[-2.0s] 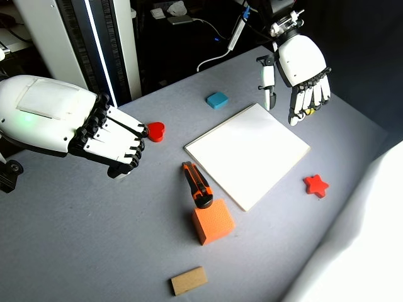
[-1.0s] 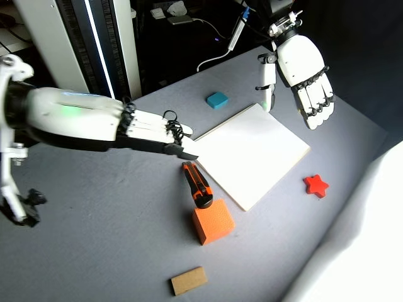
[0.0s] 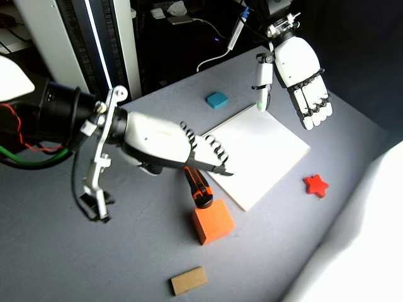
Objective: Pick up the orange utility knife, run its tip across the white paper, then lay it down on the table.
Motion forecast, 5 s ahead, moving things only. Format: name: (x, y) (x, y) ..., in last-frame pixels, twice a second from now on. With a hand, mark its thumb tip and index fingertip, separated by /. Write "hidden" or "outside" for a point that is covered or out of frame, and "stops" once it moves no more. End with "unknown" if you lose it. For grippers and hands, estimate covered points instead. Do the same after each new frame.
orange and black utility knife: (198, 185) (198, 185) (198, 185) (198, 185) (198, 185) (196, 185) (193, 185) (181, 183) (187, 179) (222, 171) (229, 161)
left robot hand: (157, 174)/(217, 146) (174, 186)/(224, 151) (177, 194)/(227, 161) (178, 201)/(229, 171) (181, 201)/(230, 172) (184, 197)/(222, 173) (186, 194)/(208, 177) (178, 194)/(191, 174) (182, 192)/(196, 171) (216, 180)/(232, 162) (222, 172)/(237, 154)

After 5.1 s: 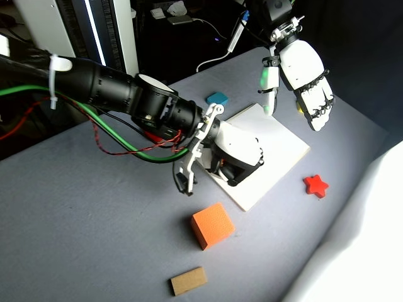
orange and black utility knife: (230, 159) (226, 165) (223, 171) (220, 177) (201, 174) (182, 171) (167, 169) (166, 174) (178, 181) (189, 189) (199, 195)
left robot hand: (224, 170)/(238, 152) (220, 176)/(235, 158) (217, 182)/(232, 164) (213, 187)/(229, 171) (196, 184)/(211, 168) (179, 180)/(194, 166) (165, 178)/(180, 166) (164, 182)/(178, 171) (170, 176)/(191, 171) (176, 170)/(205, 172) (180, 161)/(213, 171)
right robot hand: (268, 115)/(316, 130) (268, 115)/(314, 131) (267, 116)/(311, 131) (266, 116)/(309, 132) (266, 116)/(306, 132) (266, 115)/(304, 132) (266, 115)/(302, 131) (266, 115)/(302, 131) (267, 115)/(305, 132) (268, 116)/(307, 132) (268, 115)/(308, 132)

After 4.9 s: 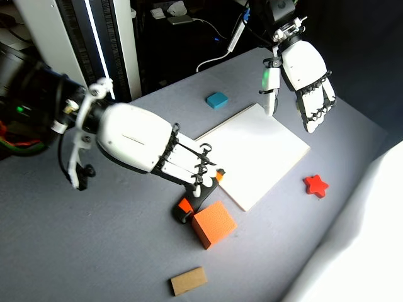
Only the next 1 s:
left robot hand: (181, 165)/(215, 172) (174, 144)/(203, 167) (167, 122)/(190, 162)
right robot hand: (269, 116)/(310, 132) (261, 114)/(301, 133) (252, 113)/(292, 134)

